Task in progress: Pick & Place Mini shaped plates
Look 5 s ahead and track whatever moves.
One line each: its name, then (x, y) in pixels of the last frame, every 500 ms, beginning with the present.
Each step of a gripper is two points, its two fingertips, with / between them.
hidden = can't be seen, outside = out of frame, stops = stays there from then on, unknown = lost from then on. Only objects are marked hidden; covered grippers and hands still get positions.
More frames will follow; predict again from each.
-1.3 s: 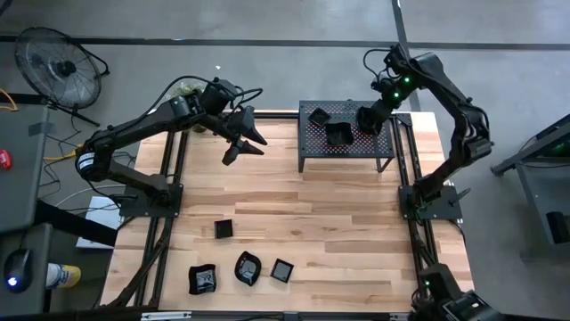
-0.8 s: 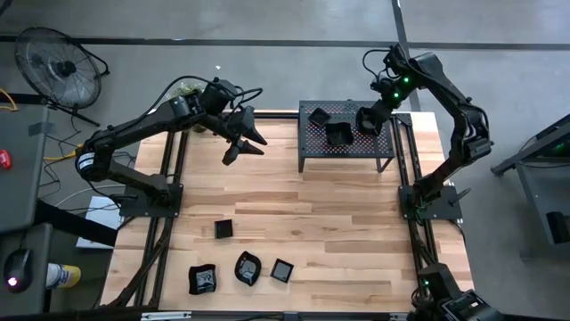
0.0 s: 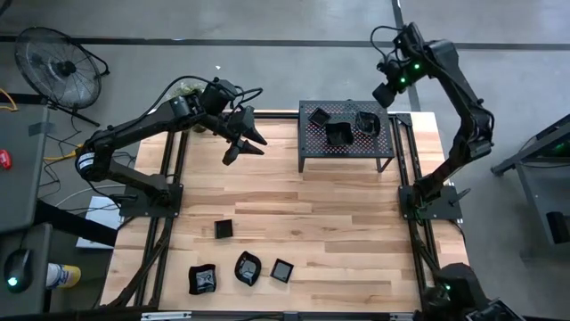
robot's left gripper: (266, 144)/(263, 153) (266, 144)/(264, 152) (266, 143)/(264, 151) (264, 145)/(262, 153) (258, 152)/(256, 160) (255, 165)/(255, 171) (238, 196)/(241, 203) (228, 210)/(231, 217) (225, 213)/(228, 220) (222, 212)/(224, 220) (219, 215)/(220, 223)
robot's right gripper: (375, 98)/(378, 94) (376, 98)/(380, 94) (376, 101)/(380, 97) (373, 110)/(377, 106) (365, 133)/(367, 129) (367, 159)/(369, 155) (366, 172)/(367, 167) (367, 184)/(367, 179) (365, 193)/(365, 188) stops

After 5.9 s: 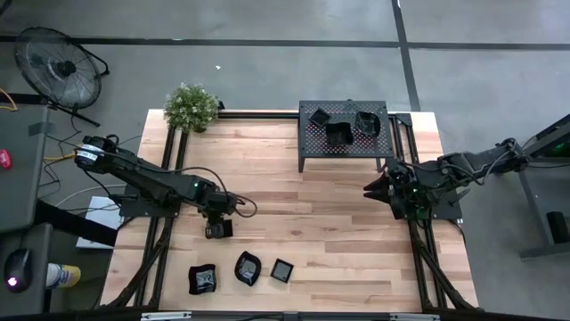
small square black plate: (224, 229) (224, 229) (224, 229) (225, 228) (230, 225) (239, 220) (248, 212) (255, 207) (271, 197) (285, 172) (286, 141)
robot's left gripper: (222, 216)/(223, 224) (222, 217)/(223, 225) (223, 220)/(223, 222) (223, 222)/(223, 222) (227, 220)/(227, 220) (236, 213)/(236, 213) (244, 206)/(244, 206) (250, 200)/(250, 200) (262, 193)/(262, 193) (280, 172)/(280, 172) (275, 138)/(275, 138)
robot's right gripper: (364, 195)/(363, 190) (364, 195)/(363, 190) (363, 195)/(363, 190) (363, 195)/(363, 190) (363, 195)/(363, 190) (363, 194)/(362, 189) (362, 193)/(362, 188) (362, 189)/(362, 184) (361, 186)/(362, 181) (355, 172)/(356, 166) (336, 156)/(340, 151)

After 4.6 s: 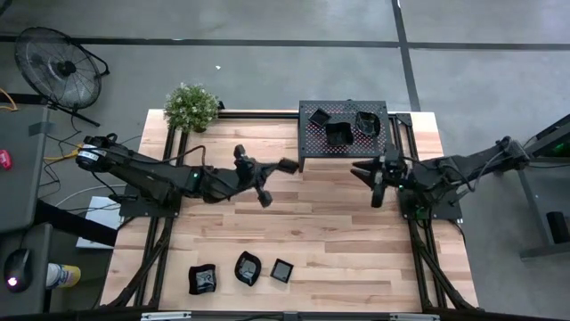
small square black plate: (288, 166) (285, 135) (287, 133) (288, 134) (288, 135) (289, 135) (289, 136) (289, 136) (297, 127) (307, 115) (322, 94)
robot's left gripper: (279, 164)/(279, 164) (275, 135)/(275, 135) (279, 134)/(279, 134) (279, 134)/(279, 134) (280, 135)/(280, 135) (280, 135)/(280, 135) (282, 140)/(282, 141) (281, 137)/(286, 146) (279, 134)/(285, 144) (259, 114)/(267, 124) (252, 105)/(258, 114)
robot's right gripper: (351, 170)/(352, 164) (333, 154)/(337, 148) (313, 145)/(317, 140) (296, 137)/(300, 132) (294, 136)/(298, 132) (296, 135)/(296, 135) (296, 135)/(296, 135) (295, 136)/(295, 136) (300, 132)/(300, 132) (314, 114)/(314, 114) (331, 89)/(331, 89)

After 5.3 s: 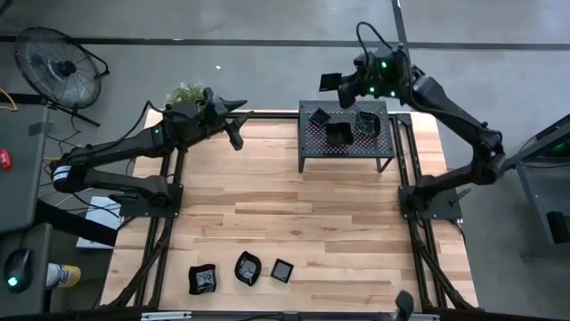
small square black plate: (330, 82) (321, 90) (315, 92) (317, 94) (319, 100) (320, 105) (321, 104) (321, 108) (320, 113) stops
robot's left gripper: (247, 101)/(253, 110) (248, 105)/(254, 115) (248, 106)/(254, 115) (249, 109)/(254, 119) (249, 109)/(254, 119) (249, 111)/(254, 120) stops
robot's right gripper: (336, 80)/(336, 80) (326, 87)/(326, 87) (319, 88)/(319, 88) (320, 91)/(320, 91) (324, 94)/(324, 94) (327, 102)/(327, 102) (328, 103)/(328, 103) (328, 110)/(328, 110) stops

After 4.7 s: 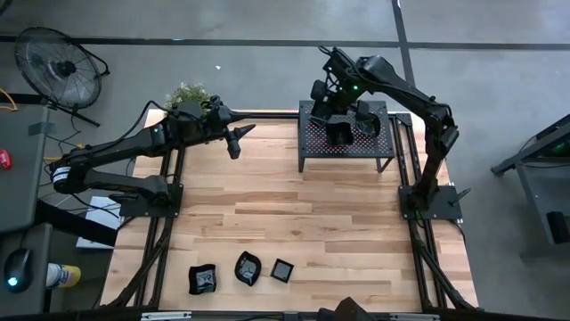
robot's left gripper: (251, 115)/(255, 124) (251, 114)/(255, 124) (251, 114)/(255, 124) (251, 114)/(255, 124) (251, 114)/(255, 124) (251, 114)/(255, 124) (251, 114)/(255, 124) (251, 114)/(255, 124) (251, 115)/(255, 124) (248, 115)/(252, 124) (245, 126)/(248, 135)

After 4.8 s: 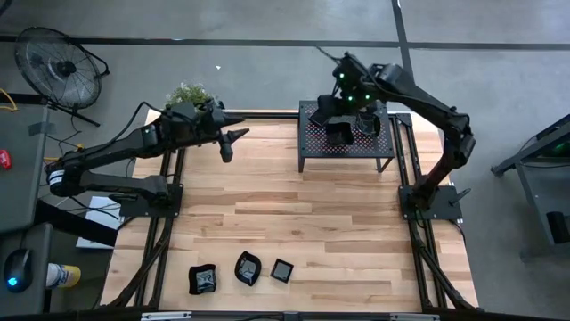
robot's left gripper: (245, 119)/(249, 128) (245, 139)/(248, 148) (247, 168)/(248, 177) (248, 191)/(251, 200) (242, 202)/(244, 211) (234, 203)/(235, 213) stops
robot's right gripper: (330, 114)/(335, 113) (320, 140)/(325, 137) (304, 187)/(307, 182) (298, 232)/(299, 227) (293, 253)/(294, 247) (285, 269)/(286, 263) (287, 267)/(288, 262) (287, 269)/(289, 263) (286, 268)/(288, 262) (288, 266)/(291, 260) (287, 264)/(293, 260)

